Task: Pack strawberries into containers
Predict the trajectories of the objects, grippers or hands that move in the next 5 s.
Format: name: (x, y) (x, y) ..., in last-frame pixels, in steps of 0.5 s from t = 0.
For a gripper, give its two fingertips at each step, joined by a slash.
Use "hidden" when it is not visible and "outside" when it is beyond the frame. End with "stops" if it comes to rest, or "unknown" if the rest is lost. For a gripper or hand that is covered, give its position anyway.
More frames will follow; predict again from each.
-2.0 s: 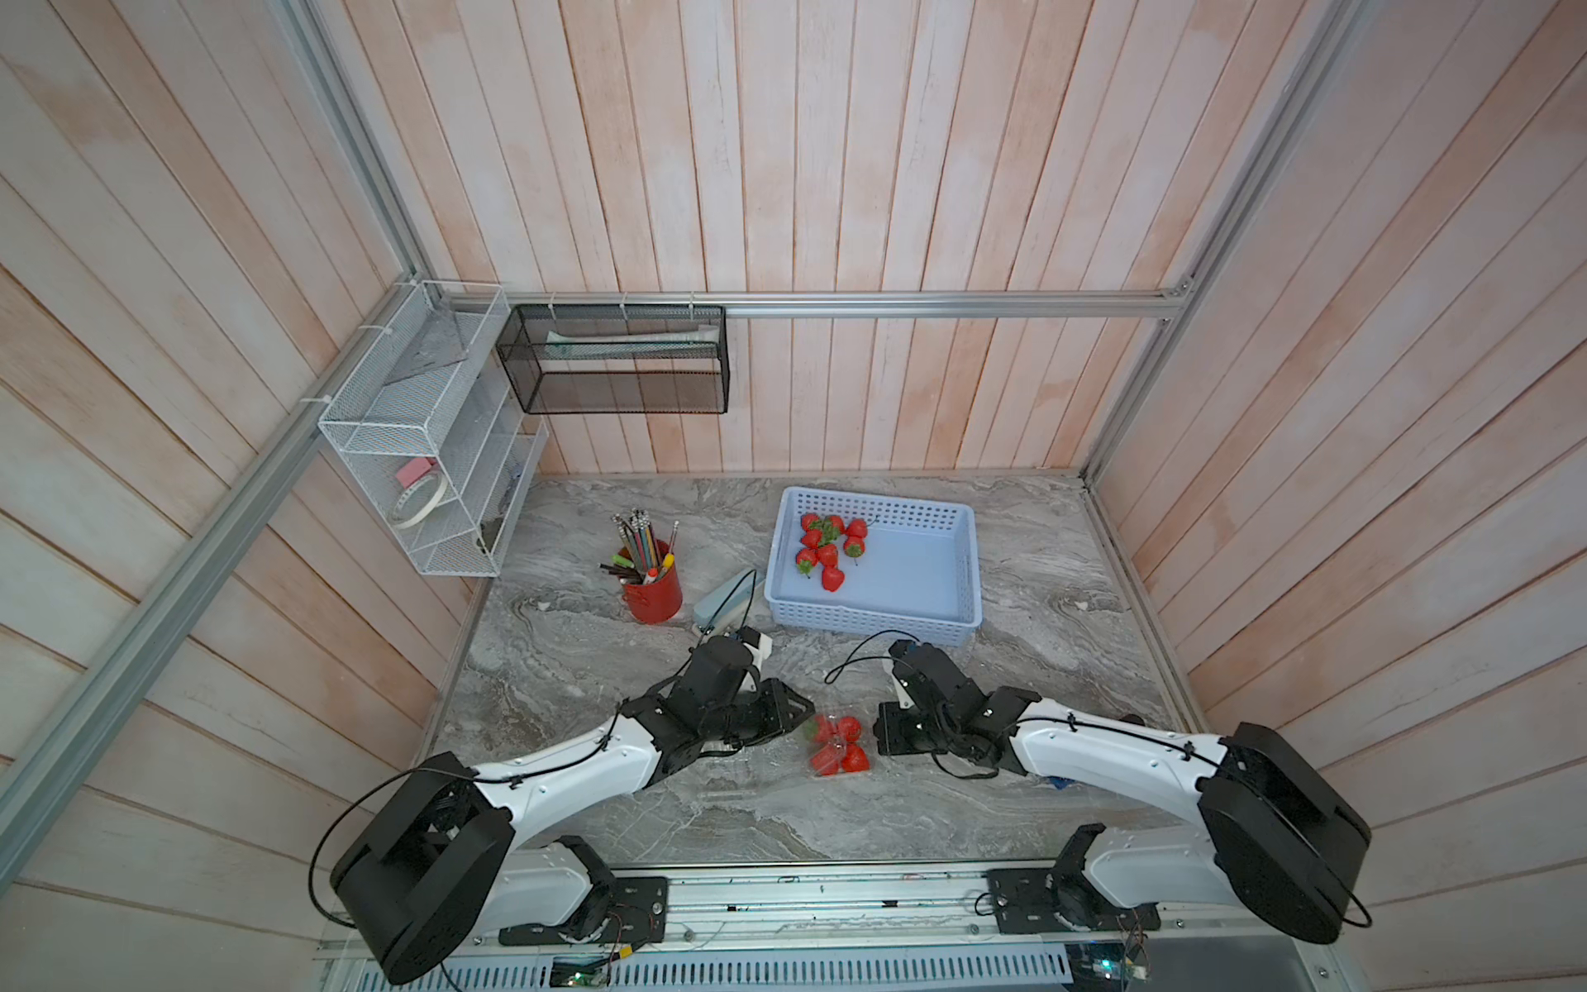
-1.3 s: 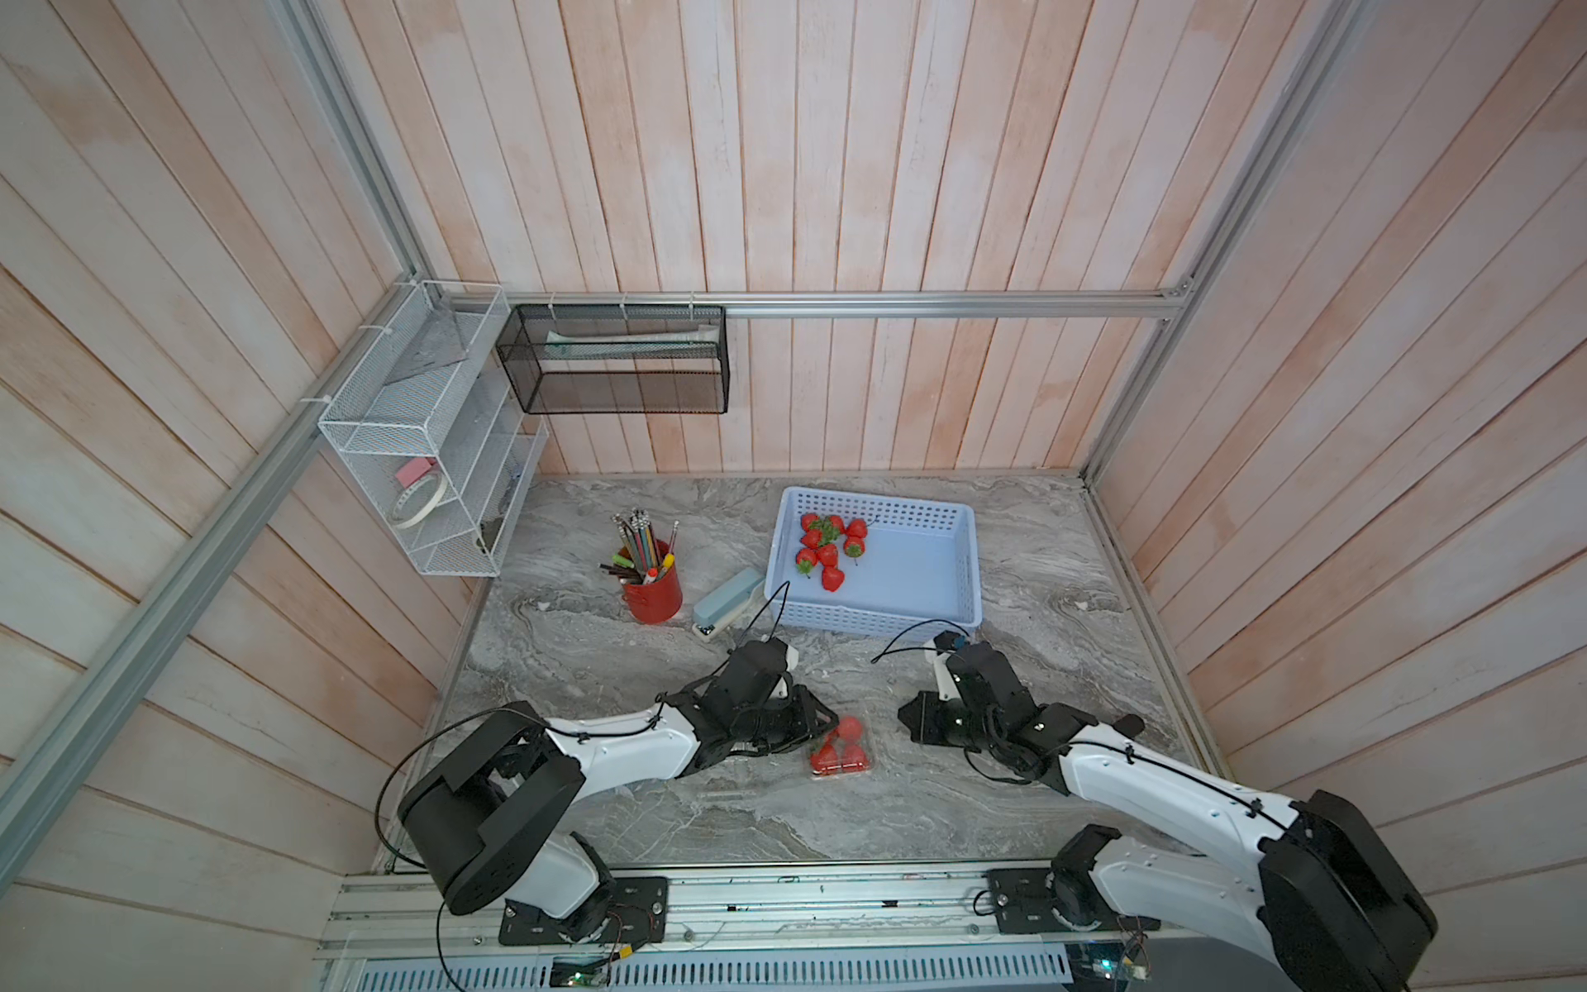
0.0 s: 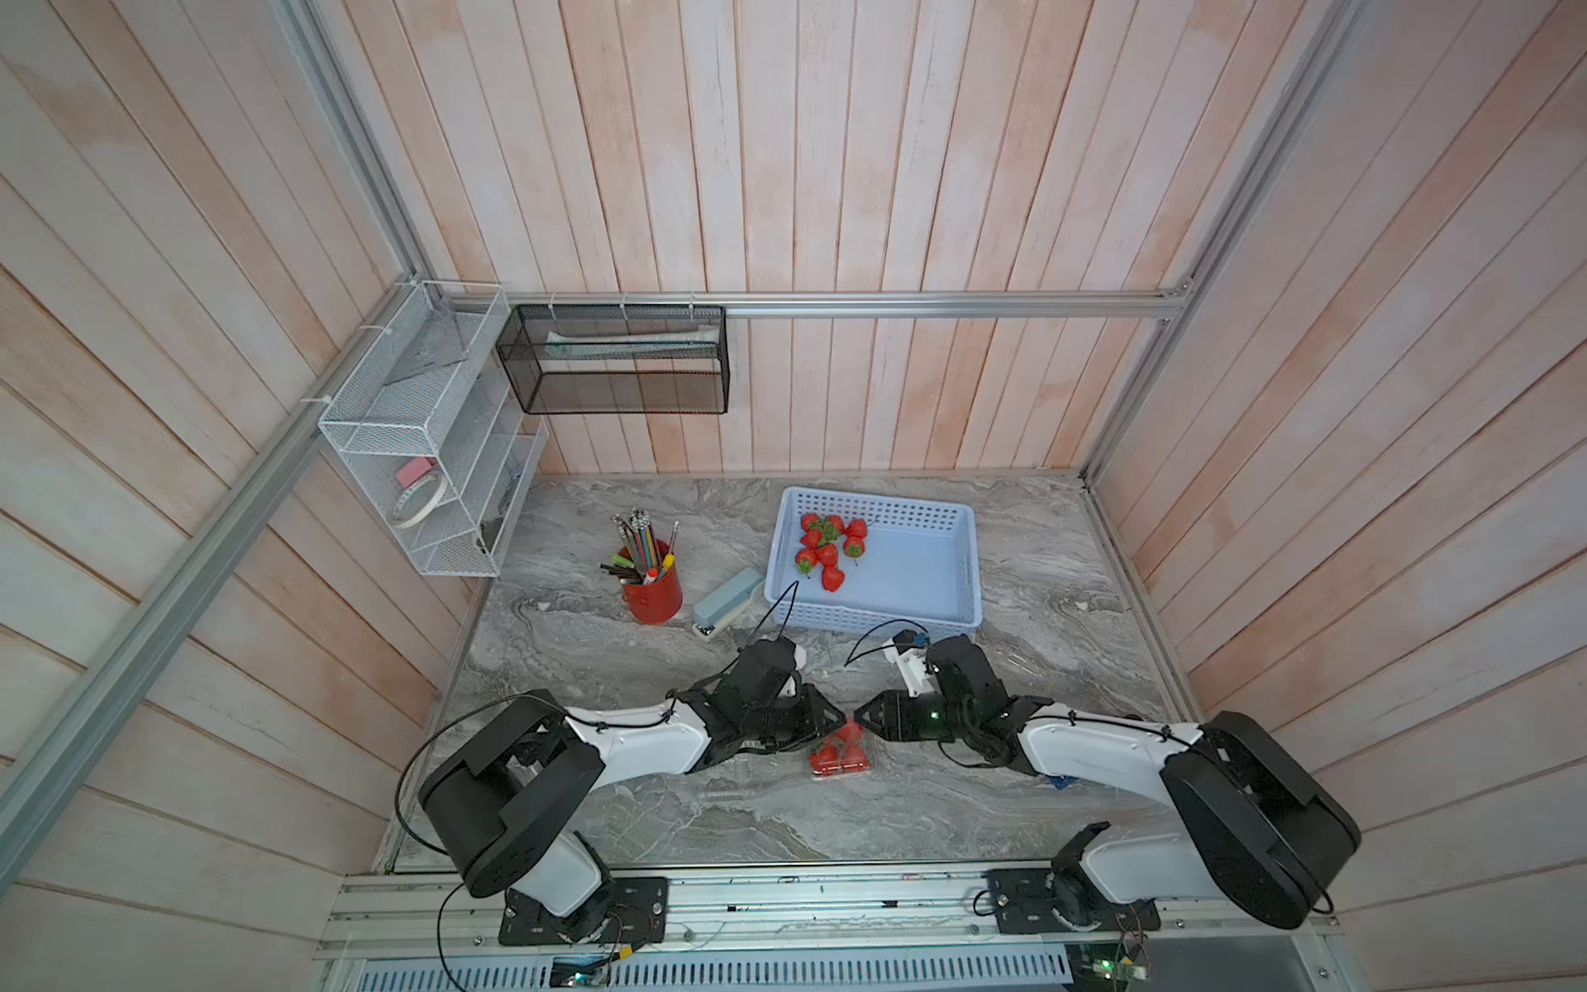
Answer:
robot's right gripper: (855, 716)/(868, 716) (857, 713)/(863, 713) (858, 718)/(870, 717) (868, 764)/(887, 764) (867, 769)/(885, 771) (868, 764)/(882, 767) (869, 762)/(874, 764) (864, 763)/(875, 766) stops

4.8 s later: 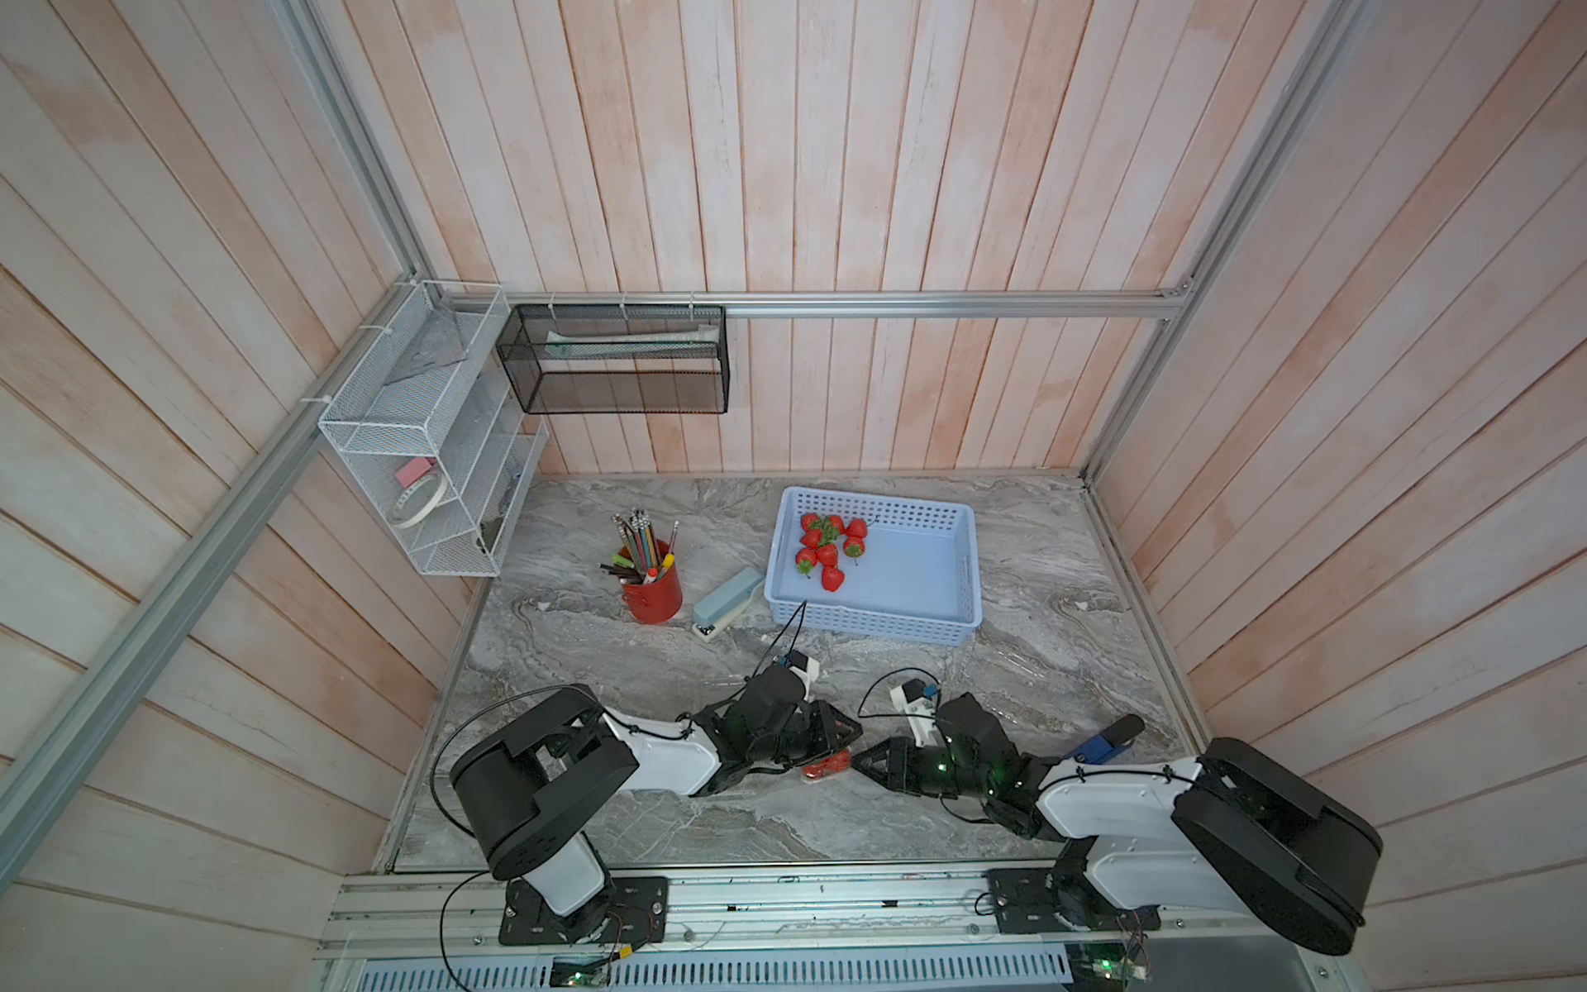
clear clamshell container filled with strawberries: (821, 751) (823, 751) (823, 751) (823, 752) (823, 753) (823, 754) (819, 755) (816, 756) (794, 761) (783, 756) (767, 730)
robot's left gripper: (850, 737)/(860, 733) (849, 738)/(859, 733) (849, 737)/(858, 733) (848, 737)/(857, 733) (847, 737)/(857, 733) (848, 737)/(857, 733) (850, 737)/(859, 733) (850, 738)/(859, 733) (818, 739)/(829, 735) (756, 710)/(769, 704) (704, 696)/(719, 688)
robot's right gripper: (854, 763)/(863, 766) (861, 771)/(870, 773) (864, 773)/(873, 774) (866, 764)/(875, 766) (862, 773)/(868, 775) (856, 762)/(863, 764) (855, 760)/(857, 761) (853, 757)/(858, 760) (856, 723)/(863, 723) (834, 756)/(834, 756) (803, 782)/(803, 782)

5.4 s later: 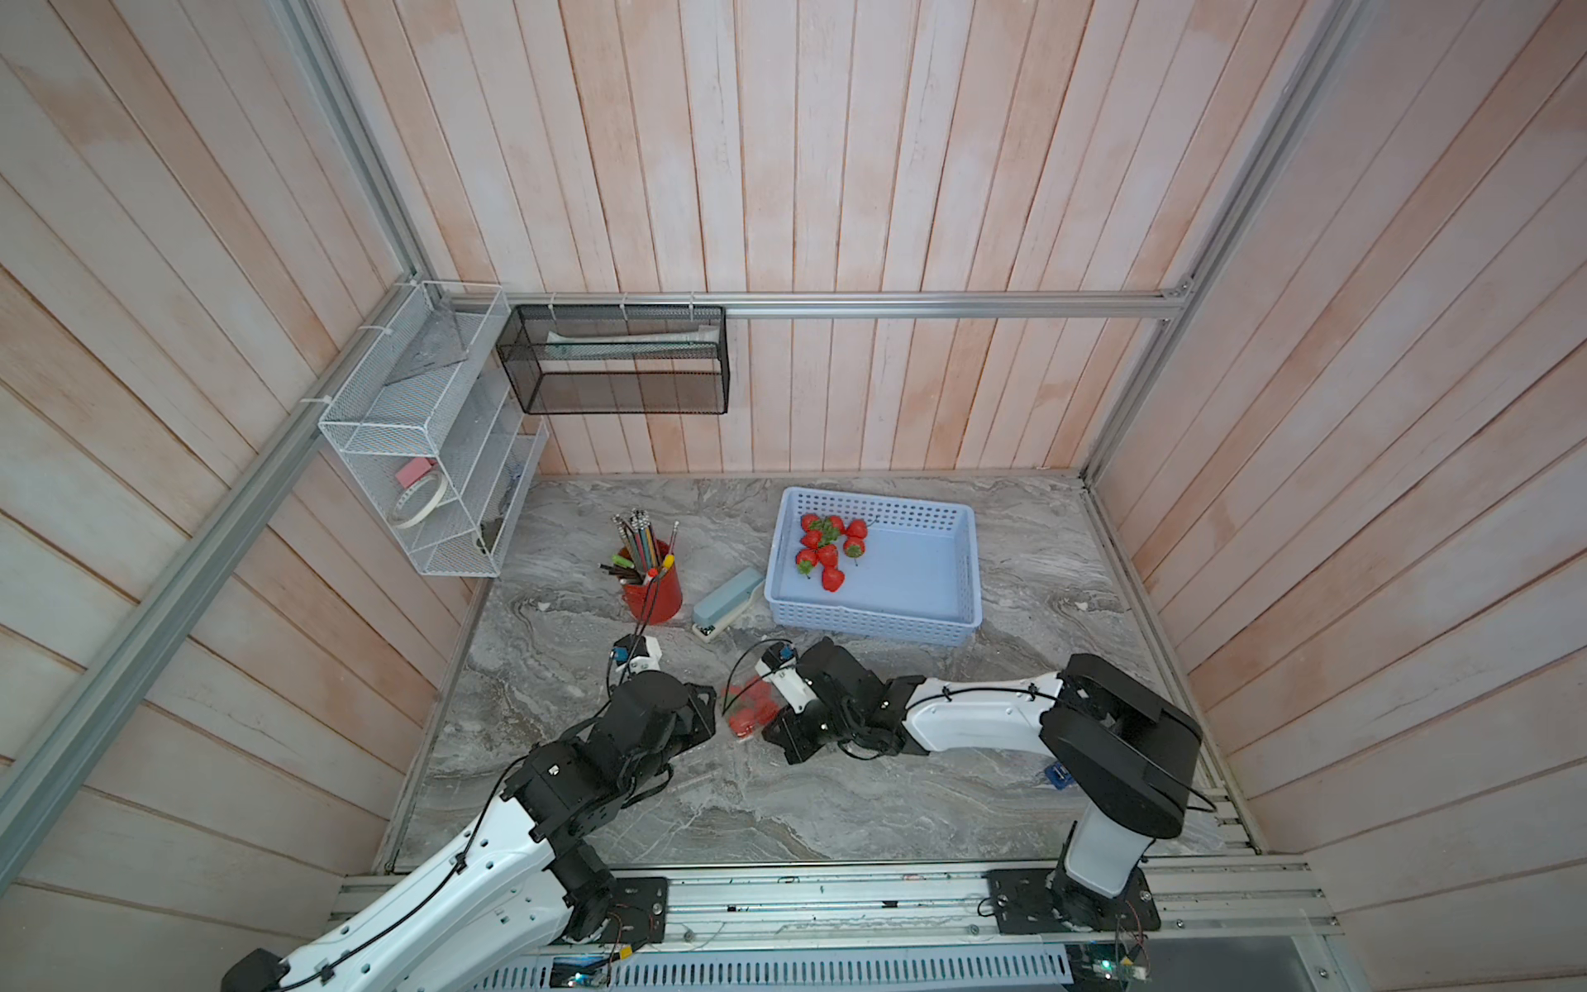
clear plastic clamshell container: hidden (994, 717) (994, 717) (994, 717) (994, 717) (994, 717) (994, 717) (990, 715) (946, 710) (877, 703) (850, 699)
red strawberry: (831, 578) (831, 578) (831, 578) (831, 578) (831, 578) (836, 576) (881, 585) (948, 662) (940, 711) (886, 710) (849, 703)
robot's left gripper: (697, 700)/(713, 692) (700, 691)/(743, 675) (742, 611)/(799, 597) (740, 610)/(788, 589) (741, 617)/(787, 594) (738, 625)/(783, 603) (732, 627)/(776, 605) (724, 631)/(769, 609) stops
robot's right gripper: (764, 734)/(764, 734) (802, 629)/(805, 627) (832, 546)/(858, 544) (820, 565)/(847, 562) (823, 574)/(841, 572) (828, 582)/(845, 580) (860, 556)/(879, 554) (951, 662)/(974, 664) (956, 722)/(979, 728) (889, 713)/(909, 715) (828, 680)/(854, 680)

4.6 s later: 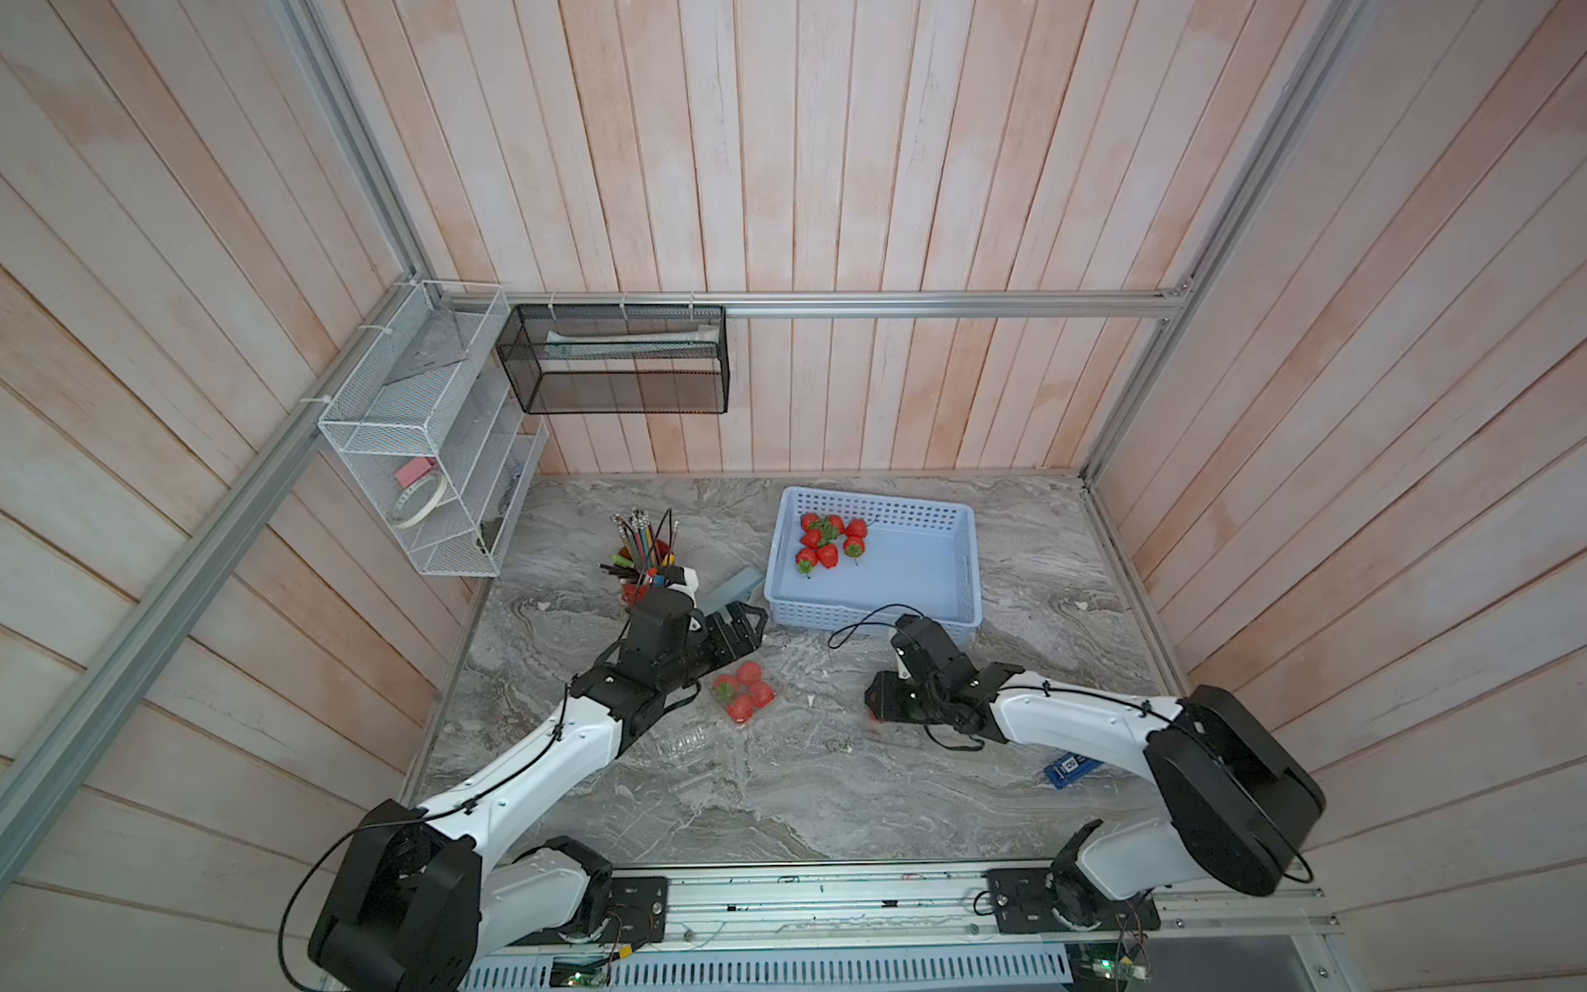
red strawberry: (875, 709) (842, 701) stops
robot's right gripper: (867, 698)/(887, 700) (827, 677)/(854, 678) (856, 563)/(884, 563) (859, 535)/(886, 535) (842, 533)/(867, 533) (842, 537)/(857, 537) (870, 552)/(875, 552) (830, 564)/(854, 560) (811, 546)/(836, 541) (818, 553)/(834, 550) (842, 563)/(861, 560)

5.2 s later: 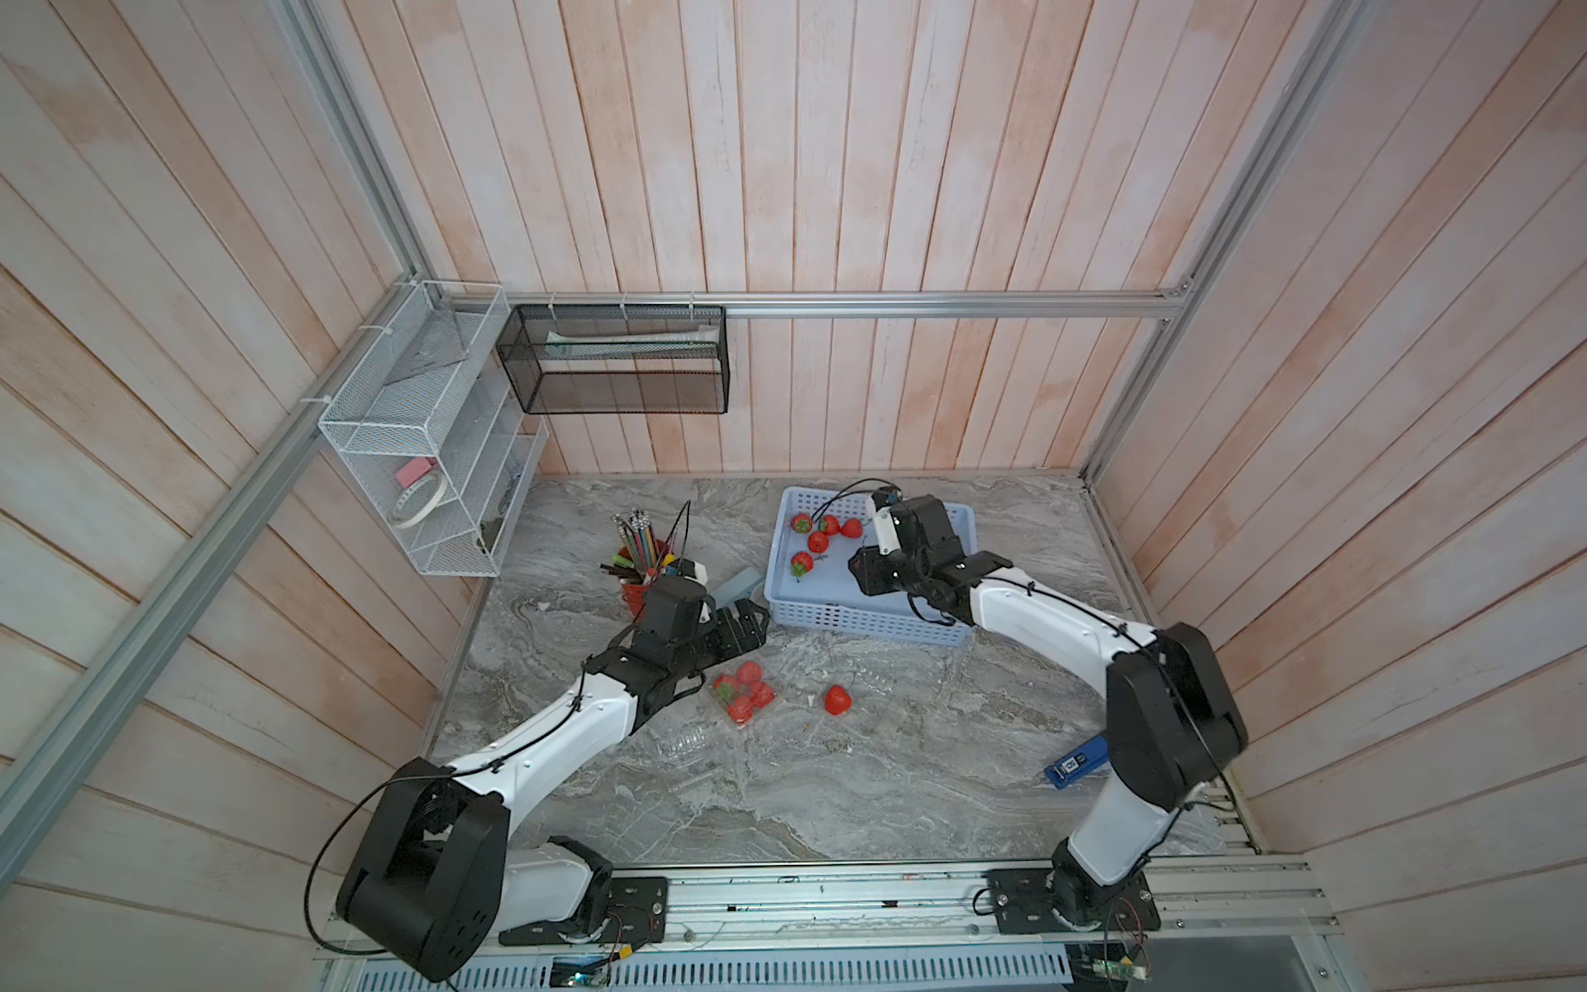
robot's right gripper: (849, 565)/(869, 562) (854, 673)/(874, 668) (848, 701)/(875, 694) (835, 611)/(863, 606) (834, 545)/(862, 541) (812, 527)/(836, 522) (806, 541)/(828, 537) (810, 551)/(832, 547) (819, 559)/(836, 556) (836, 588)/(855, 582) (853, 695)/(872, 689)

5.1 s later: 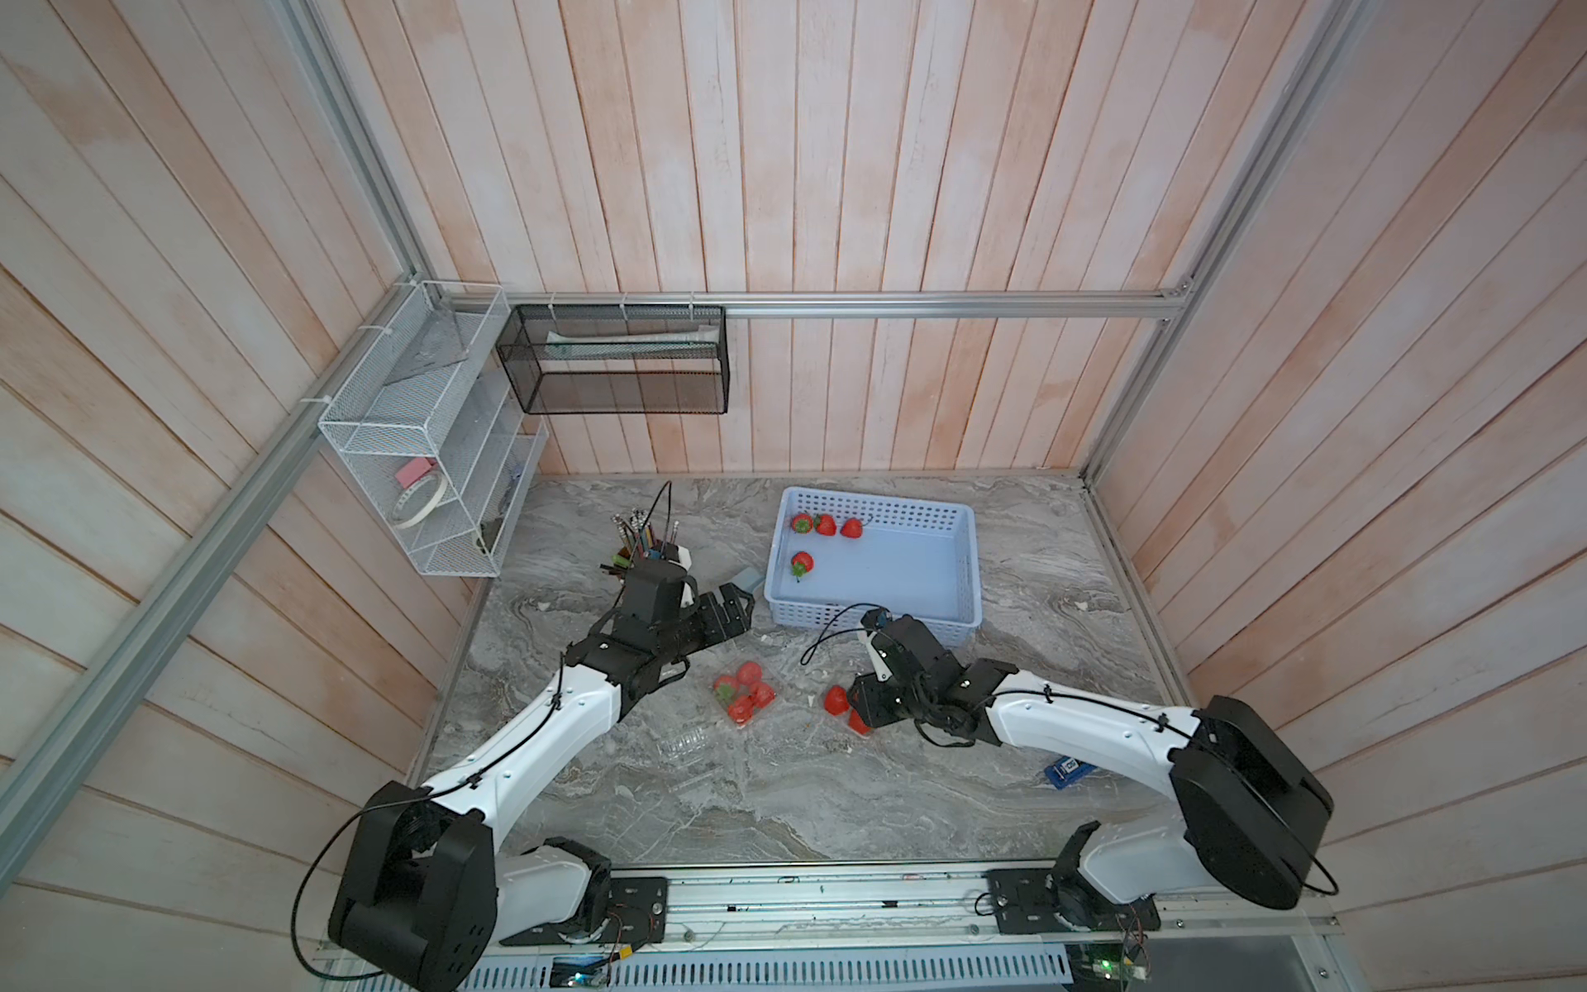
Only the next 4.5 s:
red strawberry: (850, 528) (850, 528) (850, 528) (850, 528) hidden hidden hidden (848, 613) hidden hidden
robot's left gripper: (703, 620)/(753, 600) (705, 627)/(755, 607) (717, 618)/(766, 599) (732, 604)/(780, 586) (742, 602)/(790, 586) (755, 609)/(802, 595) (754, 611)/(802, 597) (747, 626)/(796, 610) (734, 647)/(783, 628) (735, 656)/(785, 637)
robot's right gripper: (850, 696)/(870, 691) (832, 675)/(862, 667) (856, 539)/(885, 538) (849, 522)/(874, 523) (838, 516)/(862, 519) (837, 515)/(856, 518) (840, 525)/(856, 527) (845, 556)/(863, 555) (846, 666)/(864, 662) (845, 703)/(865, 699)

